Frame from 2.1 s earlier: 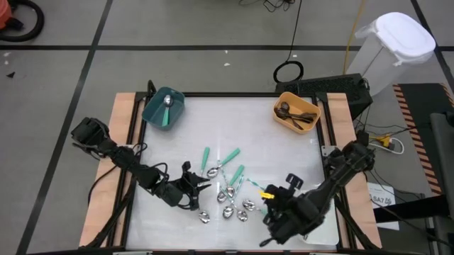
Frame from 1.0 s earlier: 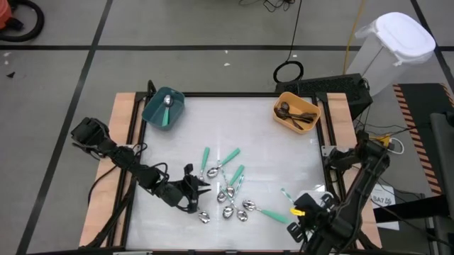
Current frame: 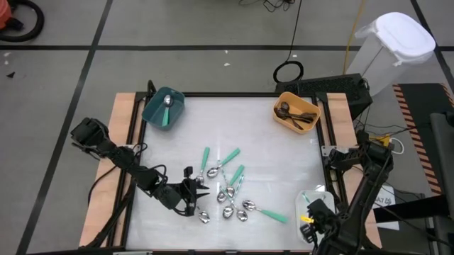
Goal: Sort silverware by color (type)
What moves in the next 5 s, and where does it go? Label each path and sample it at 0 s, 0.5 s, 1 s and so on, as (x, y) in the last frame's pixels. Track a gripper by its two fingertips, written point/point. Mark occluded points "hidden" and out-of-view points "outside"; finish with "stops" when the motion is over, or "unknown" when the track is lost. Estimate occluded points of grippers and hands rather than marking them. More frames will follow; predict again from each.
robot's left gripper: (209, 189)/(210, 194) (209, 189)/(210, 194) (208, 189)/(209, 193) (208, 187)/(208, 192) (210, 182)/(211, 186) (217, 181)/(219, 197) (229, 186)/(231, 201) (226, 184)/(231, 198) (239, 188)/(245, 202) (239, 192)/(246, 202) (240, 188)/(244, 192)
robot's right gripper: (319, 217)/(320, 216) (318, 217)/(320, 216) (312, 218)/(320, 214) (266, 205)/(271, 197) (242, 207)/(246, 200) (246, 200)/(248, 192) (261, 192)/(263, 185) (267, 199)/(268, 191) (263, 206)/(264, 197) (267, 213)/(267, 204) (267, 214)/(268, 205)

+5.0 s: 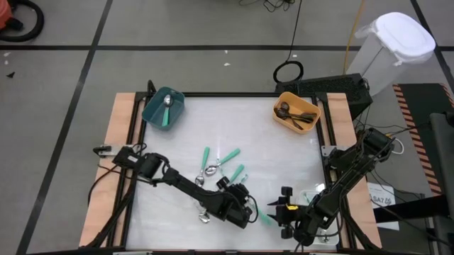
striped-handle spoon: (234, 195) (232, 194) (231, 194) (231, 194) (231, 194) (231, 194) (237, 191) (243, 187) (243, 193) (244, 196) (242, 201)
robot's left gripper: (240, 188)/(244, 192) (243, 182)/(243, 182) (238, 183)/(239, 183) (237, 180)/(242, 188) (234, 184)/(237, 193) (235, 185)/(238, 190) (239, 179)/(240, 180) (246, 180)/(246, 181) (248, 189)/(248, 190) (249, 192)/(249, 193) (248, 200)/(248, 201)
robot's right gripper: (267, 214)/(268, 205) (279, 229)/(277, 219) (288, 227)/(287, 216) (288, 227)/(287, 217) (288, 227)/(287, 216) (288, 226)/(287, 216) (288, 226)/(287, 216) (288, 227)/(287, 216) (285, 221)/(285, 210) (273, 213)/(274, 202) (273, 226)/(273, 214)

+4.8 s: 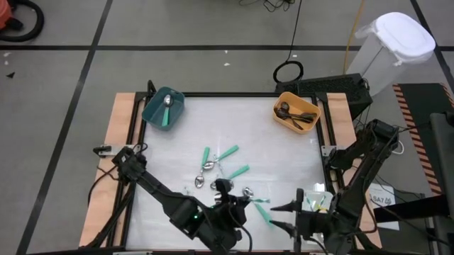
striped-handle spoon: (243, 200) (242, 202) (242, 203) (243, 202) (255, 202) (280, 203) (305, 203) (309, 208) (308, 214) (306, 219) (306, 219)
robot's left gripper: (249, 197)/(250, 198) (250, 196)/(251, 197) (252, 194)/(253, 195) (252, 194)/(253, 195) (253, 190)/(255, 192) (255, 198)/(262, 207) (257, 198)/(263, 207) (259, 201)/(265, 210) stops
robot's right gripper: (270, 219)/(271, 208) (272, 211)/(274, 200) (263, 199)/(267, 189) (256, 198)/(259, 189) (256, 193)/(257, 191) (277, 191)/(277, 189) (303, 197)/(302, 195) (313, 202)/(313, 200) (314, 207)/(314, 204) (317, 211)/(317, 204) (302, 198)/(303, 192)

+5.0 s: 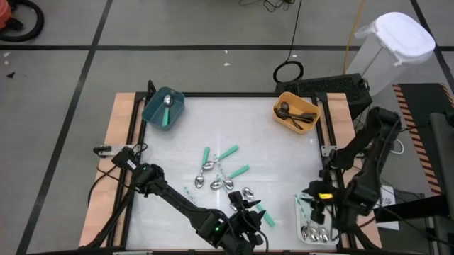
robot's left gripper: (261, 200)/(265, 210) (261, 202)/(265, 212) (261, 201)/(266, 211) (262, 200)/(266, 210) (262, 200)/(266, 210) (262, 200)/(266, 210) (262, 200)/(266, 210) (258, 198)/(262, 208) (236, 184)/(240, 192) (230, 187)/(230, 196) (233, 190)/(230, 198)
robot's right gripper: (302, 198)/(303, 192) (300, 202)/(303, 197) (297, 205)/(300, 199) (295, 205)/(298, 200) (297, 201)/(298, 200) (307, 202)/(308, 200) (311, 199)/(314, 196) (303, 201)/(307, 195) (287, 196)/(289, 189) (290, 189)/(291, 183) (291, 192)/(291, 185)

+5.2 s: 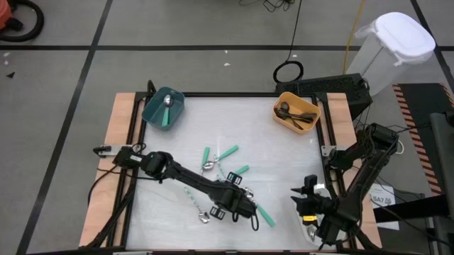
striped-handle spoon: (229, 196) (229, 196) (229, 196) (229, 196) (229, 196) (229, 196) hidden (263, 225) (272, 232) (280, 239) (283, 239)
robot's left gripper: (229, 189)/(225, 197) (232, 187)/(228, 195) (230, 190)/(228, 193) (230, 193)/(228, 197) (231, 190)/(227, 194) (229, 193)/(229, 194) (234, 199)/(234, 199) (254, 213)/(254, 214) (275, 229)/(275, 230) (283, 240)/(283, 240) (286, 239)/(286, 239)
robot's right gripper: (291, 196)/(292, 189) (291, 198)/(291, 191) (291, 198)/(291, 191) (291, 199)/(290, 192) (290, 198)/(289, 191) (288, 196)/(288, 189) (287, 200)/(288, 193) (280, 210)/(281, 202) (277, 221)/(277, 212) (276, 238)/(274, 225) (273, 236)/(272, 227)

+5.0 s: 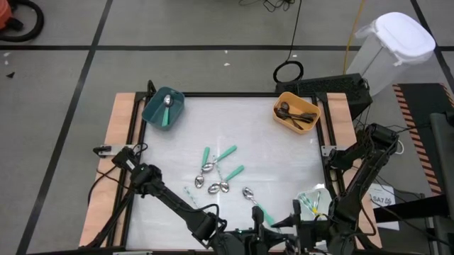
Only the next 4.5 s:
striped-handle spoon: (283, 239) (286, 239) (306, 220) (309, 218) stops
robot's left gripper: (286, 239)/(286, 239) (282, 235)/(282, 241) (262, 229)/(264, 240) (259, 213)/(261, 223) (261, 204)/(263, 214) (261, 204)/(263, 213) (260, 204)/(262, 213) (250, 202)/(252, 211) (248, 207)/(249, 216) (260, 206)/(258, 215)
robot's right gripper: (273, 236)/(272, 227) (275, 230)/(274, 227) (291, 216)/(291, 214) (308, 203)/(307, 202) (315, 199)/(314, 199) (319, 200)/(317, 200) (321, 199)/(317, 197) (320, 213)/(316, 209) (299, 234)/(297, 228) (300, 236)/(298, 230)

